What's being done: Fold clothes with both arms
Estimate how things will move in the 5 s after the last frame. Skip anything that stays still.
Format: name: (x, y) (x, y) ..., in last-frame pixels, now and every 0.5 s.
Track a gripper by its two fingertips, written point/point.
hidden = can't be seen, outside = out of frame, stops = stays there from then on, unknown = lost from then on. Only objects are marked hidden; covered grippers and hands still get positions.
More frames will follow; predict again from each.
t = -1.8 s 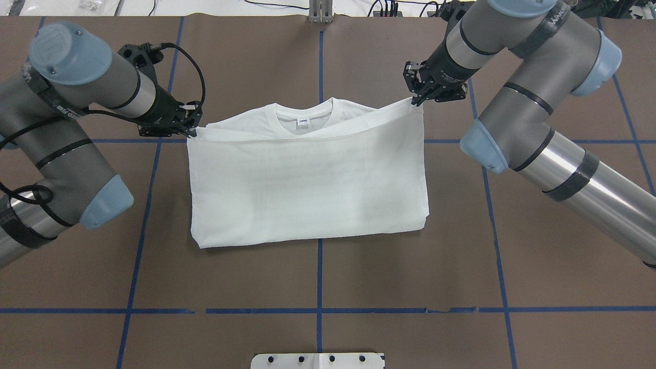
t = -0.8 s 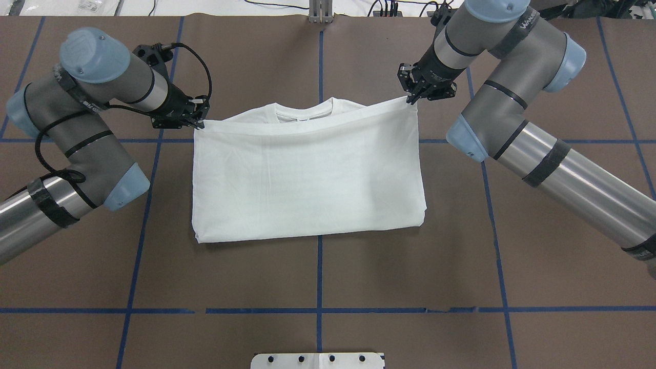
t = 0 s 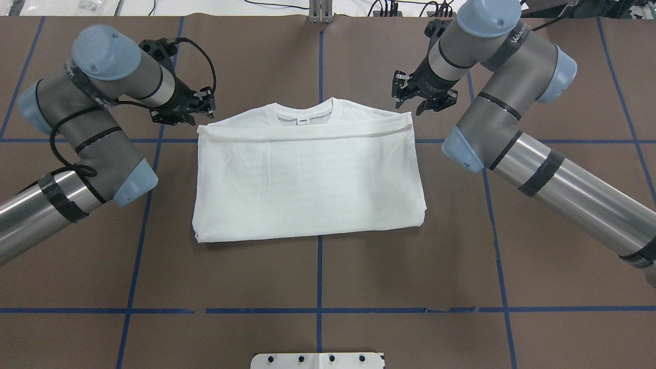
white T-shirt: (309, 173) (309, 173) (309, 173) (309, 173) (309, 173) (309, 173) (313, 176) (350, 201) (386, 238) (407, 274) (410, 280)
robot's left gripper: (196, 121)/(209, 116) (181, 117)/(216, 104) (178, 114)/(215, 100) (177, 113)/(216, 99) (178, 113)/(216, 99) (178, 113)/(217, 99) (179, 113)/(217, 99) (181, 111)/(219, 97) (183, 109)/(222, 95) (183, 113)/(222, 98) (197, 132)/(236, 120)
robot's right gripper: (399, 106)/(416, 112) (402, 114)/(437, 123) (398, 174)/(434, 181) (398, 201)/(434, 206) (396, 211)/(432, 217) (411, 218)/(422, 219) (427, 223)/(427, 223) (462, 244)/(463, 244) (495, 322)/(495, 322) outside outside

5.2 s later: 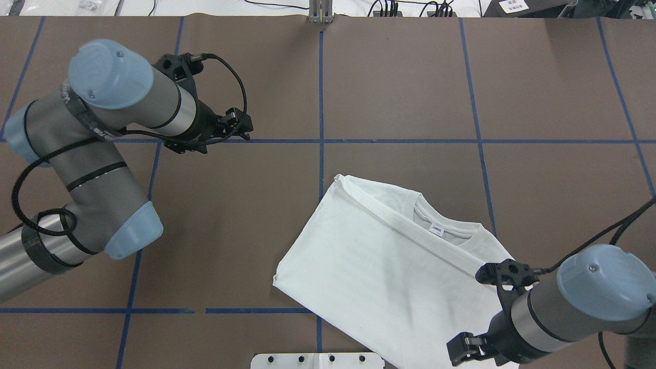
white T-shirt: (410, 280) (410, 280) (410, 280) (410, 280) (410, 280) (410, 280) (411, 279) (389, 259) (366, 234) (349, 211) (335, 190)
robot's left gripper: (208, 151)/(247, 139) (249, 240)/(286, 225) (259, 281)/(296, 265) (264, 295)/(298, 281) (272, 293)/(298, 282) (276, 285)/(296, 277) (284, 272)/(286, 271) (267, 227)/(268, 226) (255, 172)/(256, 171) (259, 124)/(260, 124) (269, 94)/(270, 93)
robot's right gripper: (456, 361)/(493, 361) (435, 280)/(479, 286) (433, 254)/(476, 263) (433, 250)/(476, 259) (434, 246)/(477, 256) (431, 244)/(474, 253) (433, 237)/(475, 247) (432, 232)/(475, 242) (430, 222)/(472, 233) (426, 218)/(467, 229) (425, 216)/(467, 228)

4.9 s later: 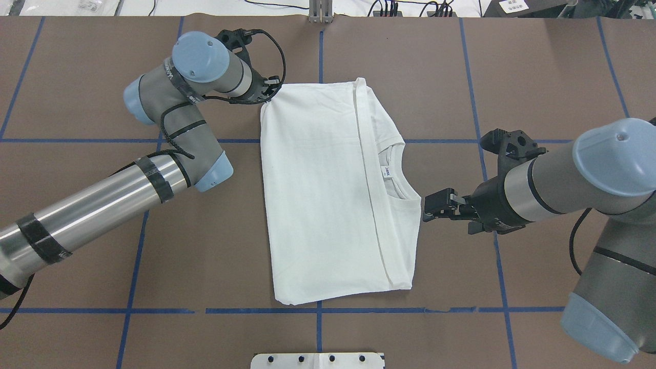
white T-shirt: (336, 193) (330, 179) stops
robot's left gripper: (267, 98)/(268, 98) (272, 80)/(274, 80) (250, 67)/(270, 62) (215, 88)/(248, 79) (190, 108)/(228, 100) (191, 124)/(231, 116) (193, 128)/(233, 120) (196, 130)/(235, 123) stops
robot's right gripper: (425, 217)/(467, 228) (420, 213)/(461, 224) (413, 196)/(454, 206) (395, 195)/(438, 198) (368, 204)/(410, 203) (359, 240)/(399, 235) (364, 260)/(404, 251) (368, 265)/(407, 253) (370, 270)/(408, 257) (371, 268)/(409, 255) (378, 262)/(416, 248)

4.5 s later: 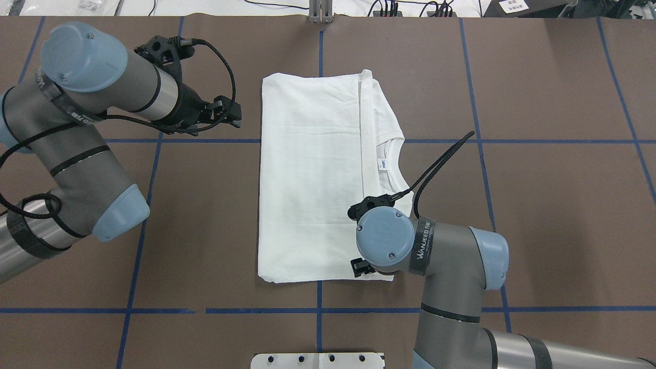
robot's right gripper: (371, 269)/(409, 256) (378, 262)/(415, 248) (402, 256)/(440, 243) (410, 255)/(448, 241) (377, 240)/(416, 225) (368, 241)/(405, 226) (369, 248)/(405, 233) (371, 251)/(407, 236) (372, 253)/(407, 238) (376, 253)/(411, 238) (389, 243)/(425, 227)

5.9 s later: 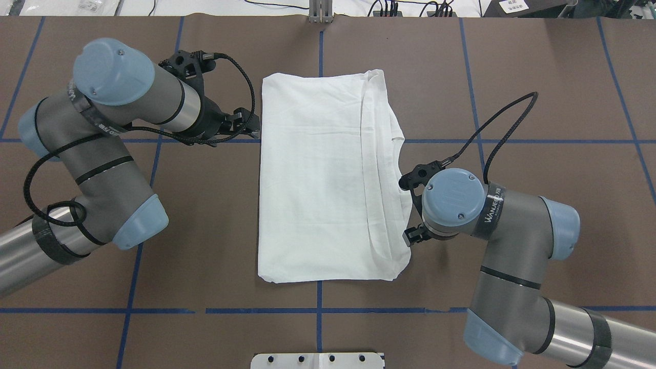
robot's left gripper: (217, 142)/(255, 135) (217, 144)/(255, 137) (215, 145)/(253, 139) (215, 147)/(253, 140) (217, 149)/(254, 142) (219, 147)/(257, 141) (220, 147)/(257, 141) (228, 170)/(265, 160) (235, 226)/(271, 213) (248, 272)/(285, 257) (250, 274)/(283, 261)
robot's right gripper: (419, 238)/(456, 221) (384, 242)/(420, 224) (372, 252)/(405, 234) (374, 252)/(408, 233) (385, 247)/(419, 230) (410, 246)/(445, 229) (418, 240)/(453, 223) (401, 230)/(440, 215) (395, 220)/(436, 209) (397, 214)/(439, 205) (398, 211)/(440, 202)

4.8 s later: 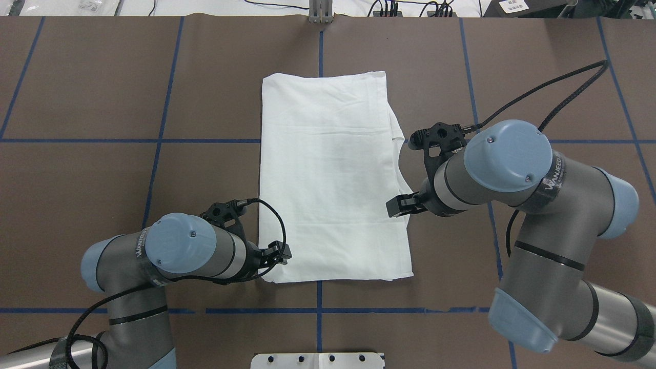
robot's left gripper: (249, 274)/(284, 260) (253, 274)/(283, 261) (260, 272)/(282, 263) (264, 271)/(282, 264) (271, 268)/(278, 265) (275, 266)/(277, 266) (275, 265)/(276, 264) stops
robot's right gripper: (398, 212)/(439, 204) (399, 209)/(441, 201) (400, 209)/(442, 201) (400, 208)/(442, 201) (400, 209)/(442, 202) (392, 217)/(435, 219) (377, 239)/(416, 258) (375, 252)/(410, 277) (370, 258)/(404, 282) stops

